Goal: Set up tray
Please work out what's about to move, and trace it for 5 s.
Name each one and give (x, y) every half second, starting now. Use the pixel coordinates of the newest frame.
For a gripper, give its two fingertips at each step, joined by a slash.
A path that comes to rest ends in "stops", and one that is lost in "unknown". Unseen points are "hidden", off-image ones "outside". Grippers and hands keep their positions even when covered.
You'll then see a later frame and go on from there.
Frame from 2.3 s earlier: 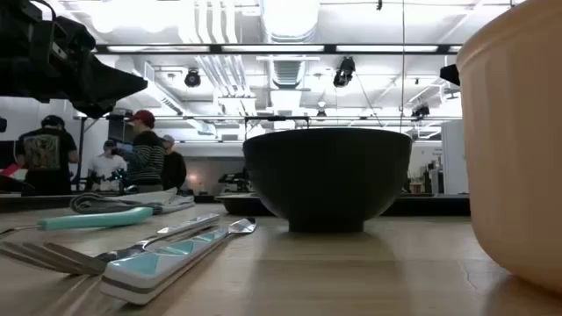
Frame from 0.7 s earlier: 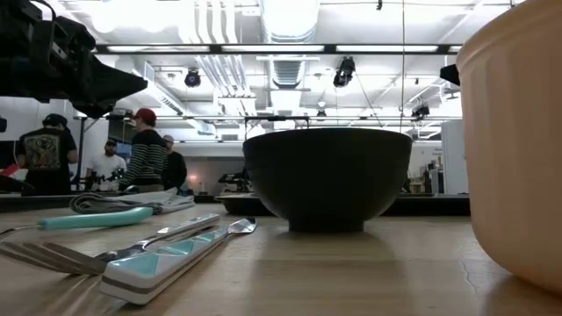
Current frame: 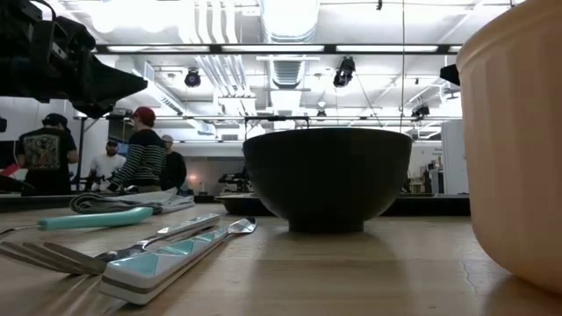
peach mug: (520, 145) (520, 145) (520, 145) (520, 145) (520, 145) (520, 145) (520, 145) (520, 145) (520, 145) (520, 145) (513, 126)
right gripper: (440, 70)/(440, 75) (440, 68)/(440, 73) (434, 70)/(435, 75) (429, 72)/(430, 83) (423, 52)/(433, 57) (419, 20)/(443, 1) outside outside outside outside outside

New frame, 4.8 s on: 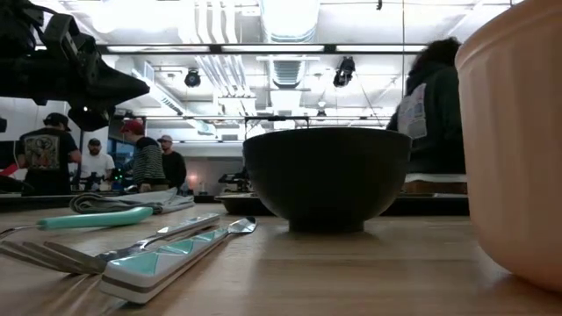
peach mug: (520, 145) (502, 98) (420, 50) (306, 35) (293, 75) (283, 116) (278, 140) hidden hidden hidden hidden
right gripper: outside outside outside (364, 37)/(393, 41) (326, 82)/(343, 78) (304, 122)/(316, 119) (291, 151)/(301, 151) (286, 166)/(295, 166) (282, 176)/(294, 177) (284, 161)/(297, 163) (288, 140)/(301, 144)

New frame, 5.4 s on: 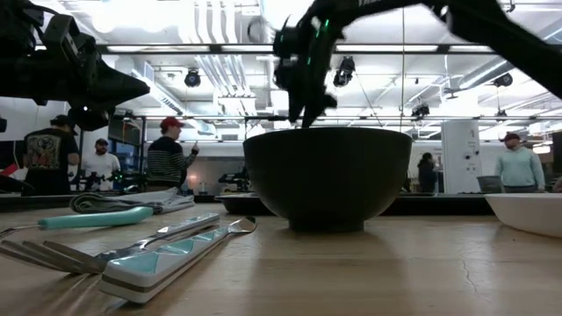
white plate: (537, 213) (537, 213) (537, 213) (537, 213) (537, 213) (535, 213) (535, 213) (535, 213) (532, 213) (525, 182) (498, 114)
right gripper: (292, 123)/(305, 128) (323, 27)/(330, 43) (411, 14)/(446, 18) outside outside outside outside outside outside outside outside

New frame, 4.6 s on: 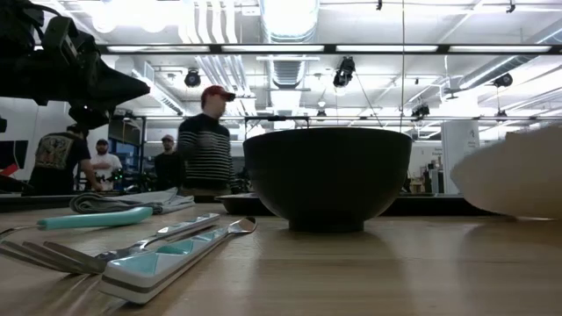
white plate: (523, 175) (492, 98) (446, 103) (422, 131) (403, 151) (386, 165) (369, 179) (358, 189) (351, 195) stops
right gripper: outside outside (453, 72)/(450, 91) (437, 116)/(441, 132) (420, 142)/(428, 157) (403, 157)/(412, 172) (386, 172)/(397, 186) (374, 177)/(390, 191) (364, 176)/(390, 188) (349, 129)/(357, 136) (345, 73)/(362, 65)

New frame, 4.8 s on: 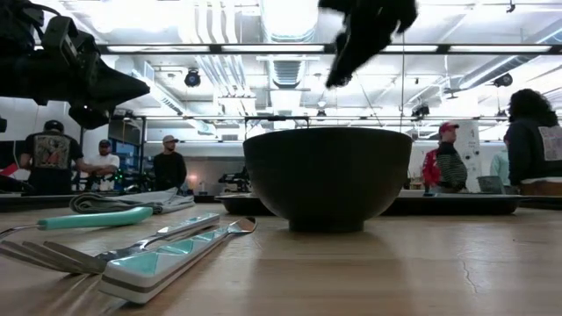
black bowl: (328, 177) (328, 177) (328, 177) (336, 178) (335, 144) (326, 102) (332, 130) (338, 158) (341, 174) stops
right gripper: (338, 84)/(328, 87) (356, 56)/(413, 32) (376, 149)/(430, 162) (376, 165)/(401, 174) (362, 136)/(370, 143) (343, 92)/(349, 98) (344, 123)/(349, 129) (345, 155)/(350, 160) (346, 173)/(350, 178) (339, 168)/(345, 174) (323, 142)/(331, 147)

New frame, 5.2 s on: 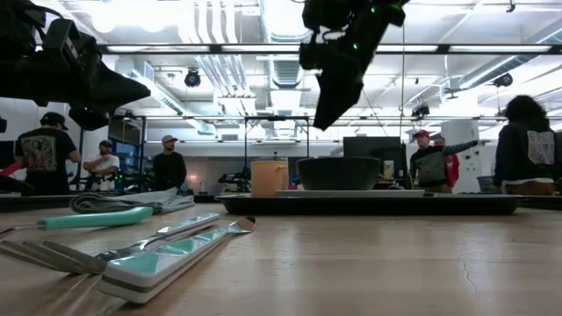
folded gray napkin: (133, 203) (133, 203) (133, 203) (133, 203) (133, 203) (133, 203) (133, 203) (136, 203) (149, 197) (172, 168) (220, 123)
left gripper: (150, 94)/(148, 90) (150, 94)/(148, 90) (153, 99)/(148, 89) (164, 103)/(157, 86) (166, 114)/(159, 91) (139, 152)/(137, 127) (107, 200)/(120, 193) (100, 212)/(119, 204) (129, 199)/(134, 193) (159, 140)/(165, 135) (205, 67)/(210, 62)
right gripper: (315, 126)/(323, 130) (303, 46)/(306, 64) (298, 40)/(305, 59) (351, 31)/(373, 57) (420, 22)/(445, 43) (447, 32)/(449, 38) (454, 41)/(457, 47) (454, 32)/(456, 38) (456, 24)/(457, 30) (456, 23)/(457, 29) (455, 18)/(457, 25)

